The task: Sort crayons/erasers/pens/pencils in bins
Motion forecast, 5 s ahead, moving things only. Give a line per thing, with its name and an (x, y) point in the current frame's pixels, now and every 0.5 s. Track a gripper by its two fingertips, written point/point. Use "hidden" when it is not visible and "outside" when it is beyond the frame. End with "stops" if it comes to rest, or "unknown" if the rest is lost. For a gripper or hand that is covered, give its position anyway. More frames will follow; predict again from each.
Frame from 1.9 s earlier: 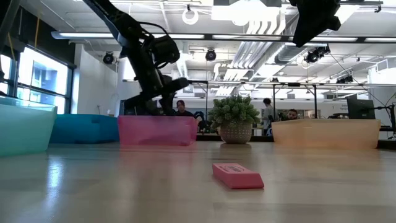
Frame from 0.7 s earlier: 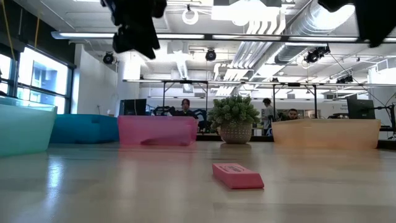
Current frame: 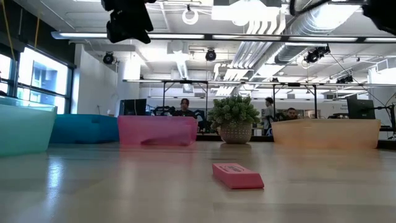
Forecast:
robot's left gripper: (149, 43)/(151, 33) (149, 43)/(151, 33) (149, 43)/(151, 33) (141, 48)/(143, 39) (121, 36)/(121, 27) (105, 24)/(104, 13) (86, 30)/(83, 14) outside outside outside outside
robot's right gripper: outside outside outside outside outside outside (257, 22)/(258, 23) outside outside outside outside

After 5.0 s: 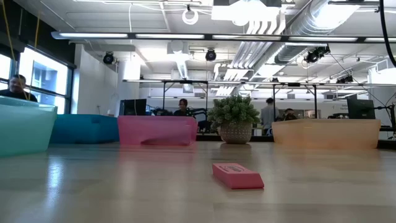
dark crayon: hidden hidden hidden (142, 35) (120, 68) (93, 91) hidden hidden hidden hidden hidden
robot's left gripper: outside outside outside (153, 7)/(153, 6) (132, 63)/(132, 62) (101, 84)/(102, 84) (93, 108)/(94, 108) (89, 123)/(91, 123) (86, 121)/(93, 123) (105, 89)/(112, 87) (106, 58)/(110, 53)
robot's right gripper: outside outside outside outside (186, 3)/(190, 11) (195, 19)/(198, 25) (198, 28)/(200, 32) (201, 30)/(204, 34) (202, 30)/(205, 34) (198, 25)/(206, 33) (195, 5)/(207, 18)

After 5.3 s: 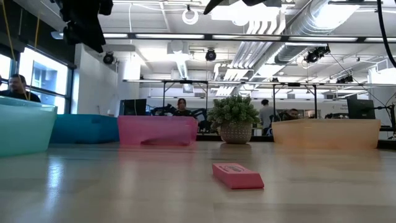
pink eraser: (238, 176) (238, 176) (238, 176) (238, 176) (238, 176) (238, 176) (241, 176) (249, 175) (217, 155) (156, 111) (120, 75)
robot's left gripper: (102, 52)/(104, 45) (101, 50)/(102, 43) (101, 49)/(101, 42) (101, 49)/(102, 43) (101, 49)/(102, 43) (101, 49)/(102, 43) (101, 49)/(102, 43) (91, 51)/(90, 45) (65, 48)/(59, 39) (52, 30)/(44, 16) (45, 23)/(36, 7)
robot's right gripper: outside/(206, 14) (196, 16)/(223, 31) (195, 10)/(234, 30) (206, 99)/(249, 110) (212, 161)/(254, 165) (211, 160)/(248, 162) (226, 181)/(266, 181) (241, 181)/(252, 181) (229, 169)/(241, 169) (140, 81)/(152, 86) outside/(61, 3)

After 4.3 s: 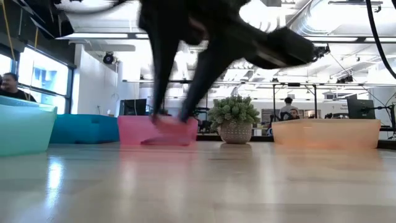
pink eraser: (170, 126) (134, 89) (99, 53) (63, 17) (73, 23) (77, 25) (80, 27) (82, 27) (84, 26) (64, 38) (9, 50)
robot's left gripper: (58, 37)/(51, 25) (48, 25)/(38, 10) (37, 15)/outside (57, 16)/outside (75, 21)/(75, 2) (80, 29)/(81, 11) (83, 29)/(83, 18) (87, 22)/(87, 20) (88, 22)/(88, 20) (72, 35)/(72, 34) (22, 45)/(22, 45)
robot's right gripper: (172, 125)/(185, 129) (86, 24)/(97, 32) outside (61, 7)/(68, 13) (74, 19)/(80, 24) (78, 20)/(83, 24) (82, 23)/(88, 27) (82, 23)/(87, 27) (78, 21)/(89, 28) (97, 2)/(115, 16) (122, 11)/(135, 19)

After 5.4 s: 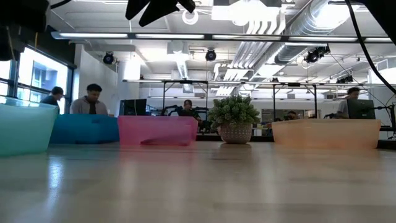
robot's left gripper: outside outside outside (76, 13)/outside outside (83, 6)/(83, 6) (88, 24)/(88, 24) (98, 32)/(98, 32) (107, 40)/(106, 40) stops
robot's right gripper: (130, 18)/(141, 25) (142, 25)/(152, 29) (154, 18)/(162, 21) (159, 9)/(168, 13) outside outside outside outside outside (308, 41)/(312, 47) (312, 52)/(310, 61)

